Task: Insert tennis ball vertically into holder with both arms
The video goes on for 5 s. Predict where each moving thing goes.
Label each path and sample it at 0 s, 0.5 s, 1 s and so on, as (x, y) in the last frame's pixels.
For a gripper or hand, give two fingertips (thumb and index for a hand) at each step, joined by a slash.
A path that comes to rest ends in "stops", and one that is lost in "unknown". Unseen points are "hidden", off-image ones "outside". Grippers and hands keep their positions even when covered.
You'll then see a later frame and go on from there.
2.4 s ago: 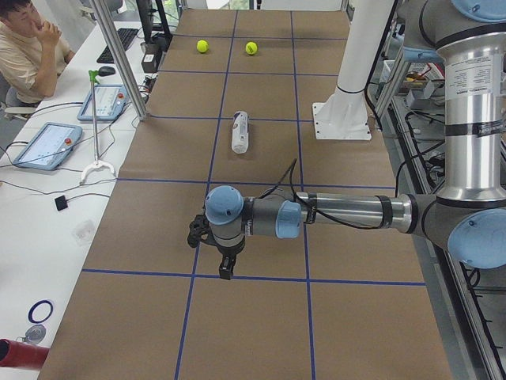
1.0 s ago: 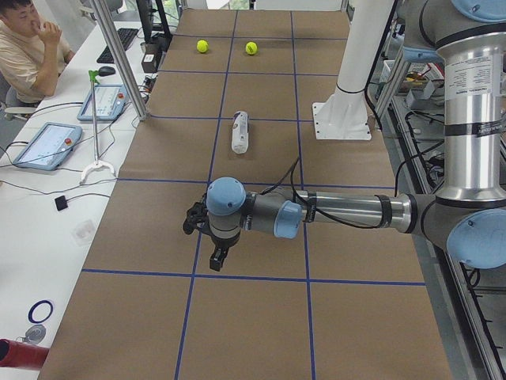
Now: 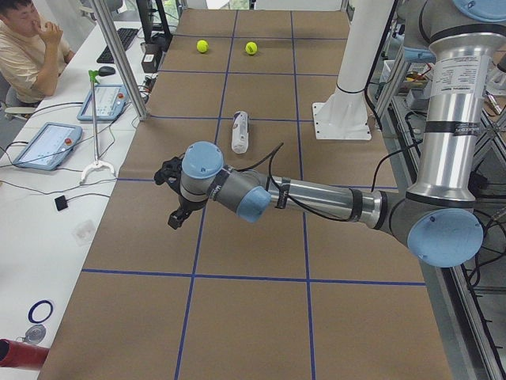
robot's left gripper: (178, 223)/(198, 203) (171, 173)/(194, 161) (178, 122)/(201, 118) (201, 112)/(221, 111) (216, 108)/(235, 108) (224, 104)/(242, 106) (226, 109)/(244, 111) (230, 112)/(247, 114) (231, 114)/(249, 117) (231, 118)/(249, 120) (231, 121)/(248, 123)

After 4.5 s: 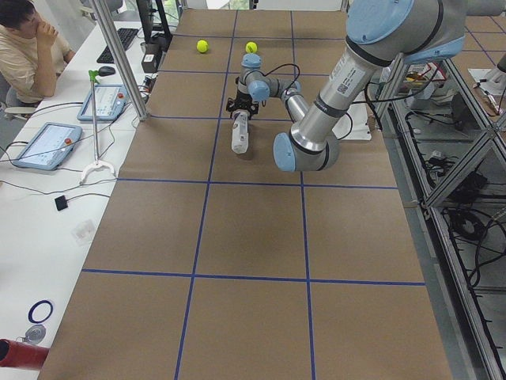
clear tennis ball can: (240, 132) (239, 132) (238, 132) (236, 121) (234, 110) (237, 90) (240, 70) (233, 74) (224, 78) (215, 83) (215, 89)
human hand: (38, 24)/(42, 20) (36, 26)/(41, 21) (36, 29)/(41, 23) (67, 47)/(74, 40) (98, 64)/(107, 57) (106, 70)/(115, 64) (107, 73)/(115, 68) (109, 63)/(118, 59) (112, 51)/(121, 47) (115, 38)/(123, 35) (117, 36)/(126, 33)
robot's left gripper: (231, 118)/(249, 120) (231, 121)/(248, 123) (231, 120)/(247, 122) (230, 119)/(244, 121) (228, 100)/(242, 103) (229, 69)/(244, 72) (233, 45)/(247, 45) (229, 34)/(244, 32) (214, 46)/(229, 42) (202, 70)/(216, 62) (205, 86)/(217, 77)

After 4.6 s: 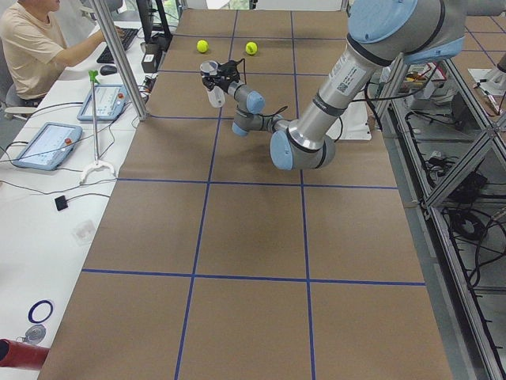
clear tennis ball can: (213, 84) (216, 91) (220, 98) (223, 101) stops
human hand: (115, 35)/(124, 32) (118, 36)/(127, 33) (120, 38)/(130, 34) (119, 46)/(128, 42) (112, 60)/(121, 57) (107, 72)/(115, 68) (107, 72)/(115, 68) (101, 65)/(108, 61) (86, 52)/(92, 48) (64, 38)/(71, 34) (43, 24)/(49, 19)
robot's left gripper: (202, 76)/(215, 67) (207, 87)/(219, 78) (210, 88)/(224, 79) (211, 88)/(225, 79) (218, 88)/(232, 80) (219, 88)/(233, 81) (219, 88)/(233, 81) (216, 88)/(231, 82) stops
robot's right gripper: (255, 9)/(254, 3) (255, 9)/(253, 3) (254, 9)/(253, 3) (253, 8)/(253, 3) (253, 10)/(253, 4) (251, 15)/(252, 10) (249, 27)/(251, 21) (250, 32)/(251, 27) (249, 42)/(250, 36) (251, 49)/(252, 41) (253, 52)/(253, 44)

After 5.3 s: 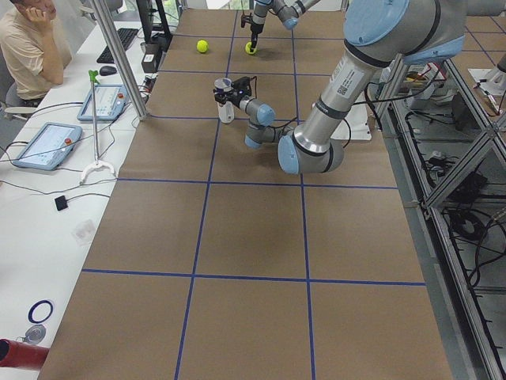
yellow tennis ball: (251, 48) (240, 53) (228, 58) (222, 62) (220, 63) (222, 81) (225, 103) (227, 114) stops
robot's right gripper: (252, 52)/(252, 46) (241, 56)/(241, 51) (225, 60)/(228, 57) (220, 65)/(225, 62) (218, 65)/(225, 61) (218, 72)/(225, 67) (220, 75)/(227, 70) (219, 75)/(228, 68) (219, 74)/(228, 67) (212, 65)/(219, 57) (208, 53)/(212, 45)

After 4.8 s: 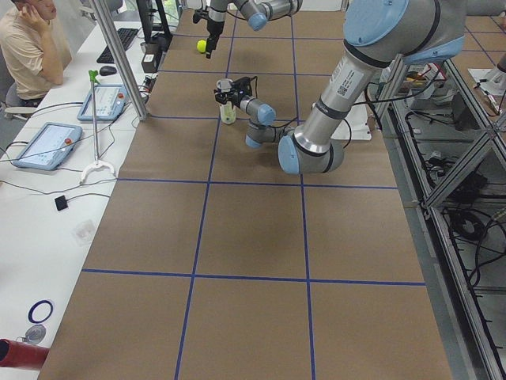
yellow tennis ball: (202, 47) (202, 47) (202, 47) (202, 47) (202, 47) (202, 46) (199, 49) (195, 51) (203, 53) (215, 62) (223, 67)
human hand: (22, 14)/(28, 7) (22, 15)/(28, 9) (23, 16)/(29, 10) (34, 18)/(40, 12) (57, 21)/(62, 13) (57, 21)/(62, 13) (81, 45)/(88, 39) (106, 72)/(114, 67) stops
robot's right gripper: (209, 57)/(213, 49) (204, 51)/(207, 43) (204, 44)/(205, 35) (204, 46)/(205, 37) (205, 51)/(206, 41) (206, 52)/(207, 44) (199, 51)/(200, 45) (197, 57)/(200, 54) (203, 60)/(207, 57) (219, 70)/(219, 65) (228, 74)/(226, 68)

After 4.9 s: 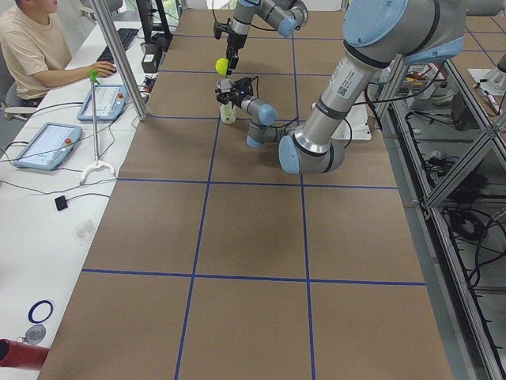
yellow tennis ball: (223, 66) (225, 70) (226, 73) (228, 79) (228, 93) (228, 104) stops
robot's left gripper: (216, 90)/(231, 84) (216, 91)/(231, 84) (216, 91)/(231, 84) (216, 91)/(231, 84) (216, 91)/(231, 84) (216, 89)/(231, 82) (215, 80)/(230, 73) (207, 80)/(223, 73) (193, 97)/(210, 92) (169, 118)/(189, 113) (146, 138)/(168, 132)
robot's right gripper: (227, 74)/(226, 68) (231, 76)/(229, 69) (233, 78)/(230, 70) (233, 77)/(230, 68) (234, 77)/(230, 66) (230, 71)/(226, 60) (214, 47)/(212, 36) (212, 25)/(209, 16) (228, 15)/(226, 8) (242, 12)/(241, 4) (242, 11)/(241, 4)

